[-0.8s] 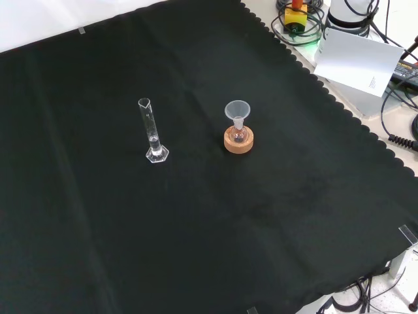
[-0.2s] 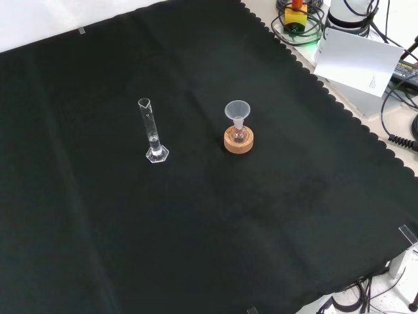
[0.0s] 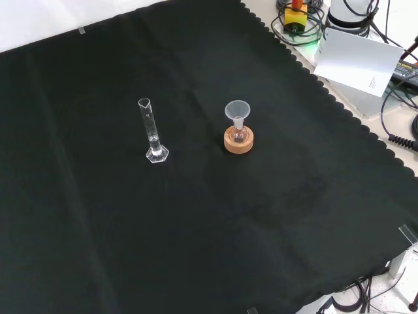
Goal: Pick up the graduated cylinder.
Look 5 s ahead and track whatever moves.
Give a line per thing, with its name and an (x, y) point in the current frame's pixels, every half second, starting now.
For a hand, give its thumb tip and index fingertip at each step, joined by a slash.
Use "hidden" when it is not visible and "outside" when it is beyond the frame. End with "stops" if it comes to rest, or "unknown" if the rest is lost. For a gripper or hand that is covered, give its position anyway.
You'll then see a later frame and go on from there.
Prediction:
five-fingered robot hand: outside outside outside (179, 40)/(136, 32) (178, 61)/(133, 54) (174, 87)/(127, 82) (169, 96)/(126, 94) (168, 108)/(129, 109) (170, 117)/(130, 121) (169, 121)/(132, 128) (168, 125)/(132, 133)

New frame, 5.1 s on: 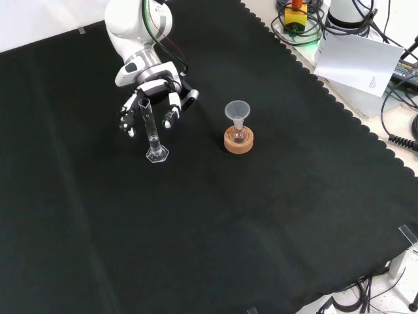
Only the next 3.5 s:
clear graduated cylinder: (152, 132) (152, 132) (152, 132) (152, 132) (152, 132) (152, 128) (154, 116) (157, 102)
five-fingered robot hand: (167, 126)/(131, 134) (165, 129)/(133, 138) (162, 132)/(136, 141) (160, 132)/(136, 141) (158, 134)/(140, 143) (158, 133)/(145, 141) (160, 123)/(147, 128) (162, 111)/(149, 114)

